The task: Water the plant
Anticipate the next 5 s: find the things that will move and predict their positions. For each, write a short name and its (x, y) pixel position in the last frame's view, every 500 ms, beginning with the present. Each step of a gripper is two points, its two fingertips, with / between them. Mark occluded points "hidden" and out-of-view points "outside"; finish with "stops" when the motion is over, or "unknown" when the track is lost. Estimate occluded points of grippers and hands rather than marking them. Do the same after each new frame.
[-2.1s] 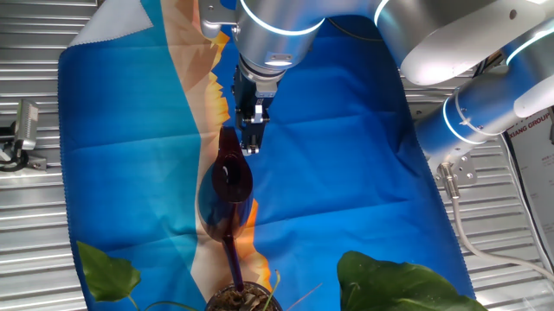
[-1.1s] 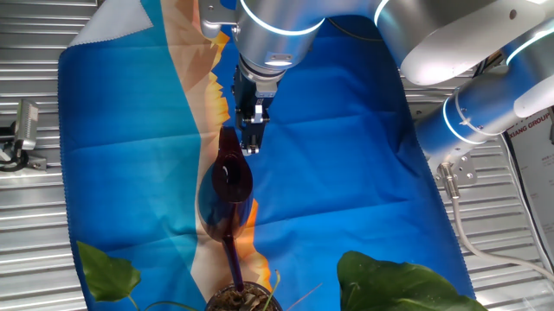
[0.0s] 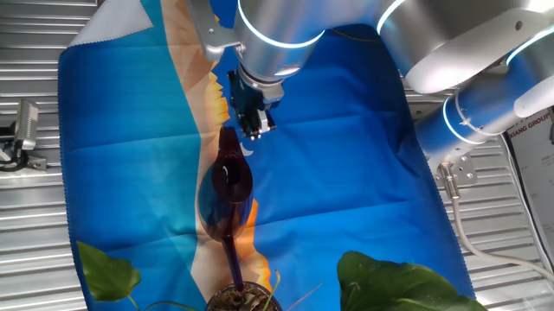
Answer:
robot gripper: (251, 136)/(254, 138) (251, 134)/(254, 137) (251, 132)/(254, 135) (251, 131)/(255, 134) (251, 131)/(254, 133) (245, 133)/(248, 136) (245, 133)/(248, 136) (244, 134)/(248, 136) (243, 139)/(247, 141) (243, 144)/(247, 146) (242, 148)/(246, 149)

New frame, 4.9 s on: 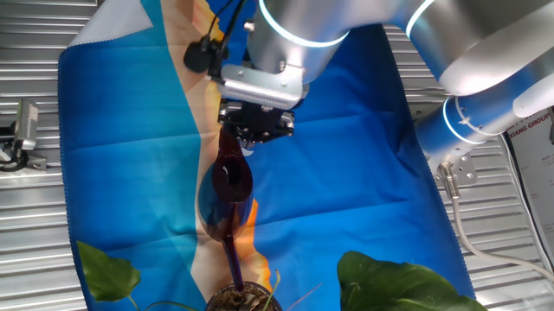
robot gripper: (243, 147)/(248, 148) (237, 155)/(241, 155) (235, 161)/(239, 162) (237, 162)/(241, 163) (235, 162)/(243, 163) (225, 161)/(252, 164) (216, 159)/(261, 163) (209, 157)/(267, 162) stops

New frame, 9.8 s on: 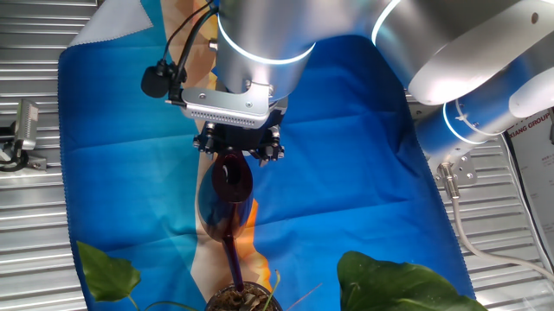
robot gripper: (213, 160)/(261, 167) (211, 164)/(259, 166) (210, 168)/(258, 165) (212, 169)/(261, 165) (215, 171)/(263, 168) (217, 174)/(264, 172) (217, 175)/(264, 174) (216, 176)/(262, 175) (214, 177)/(261, 177) (208, 178)/(261, 178) (206, 178)/(260, 178)

